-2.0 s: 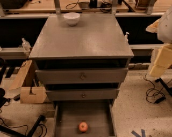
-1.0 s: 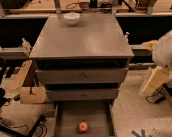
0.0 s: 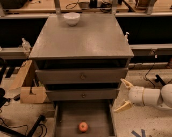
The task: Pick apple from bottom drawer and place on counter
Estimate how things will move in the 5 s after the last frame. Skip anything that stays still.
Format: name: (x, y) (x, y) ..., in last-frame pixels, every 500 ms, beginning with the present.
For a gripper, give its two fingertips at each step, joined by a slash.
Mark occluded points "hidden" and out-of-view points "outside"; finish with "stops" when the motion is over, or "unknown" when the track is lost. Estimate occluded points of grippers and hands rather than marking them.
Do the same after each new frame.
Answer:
robot gripper with yellow fingers: (121, 79)/(114, 112) (120, 80)/(113, 112) (114, 84)/(108, 115) (108, 90)/(104, 119) (106, 94)/(103, 122) (103, 98)/(103, 125) (101, 100)/(101, 126) (94, 103)/(94, 128) (88, 107)/(89, 131) (86, 110)/(87, 133) (84, 113)/(84, 134)

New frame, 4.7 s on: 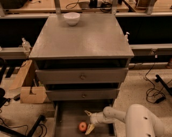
red apple: (83, 127) (83, 127) (83, 126) (82, 125) (82, 125) (85, 124) (93, 115) (101, 102) (103, 94) (103, 87) (106, 69)
robot gripper with yellow fingers: (85, 111)/(86, 134) (83, 113)/(84, 134) (81, 116)/(82, 133) (80, 118)/(80, 131) (79, 119)/(80, 131) (81, 118)/(84, 131) (89, 108)/(92, 123) (97, 95)/(98, 110) (98, 87)/(100, 102) (99, 79)/(100, 94) (102, 62)/(102, 76)

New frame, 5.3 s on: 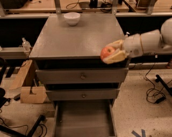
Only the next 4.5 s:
red apple: (108, 54) (109, 36) (108, 22) (106, 24) (105, 26) (103, 29) (98, 33) (98, 33) (98, 32) (98, 32)
robot gripper with yellow fingers: (104, 47)/(104, 61) (105, 30)/(104, 41) (103, 18)/(102, 26) (102, 20)/(100, 27) (101, 22)/(99, 29) (99, 25)/(97, 32) (95, 29)/(93, 36) (96, 28)/(93, 36) (96, 28)/(93, 36) (96, 28)/(92, 37)

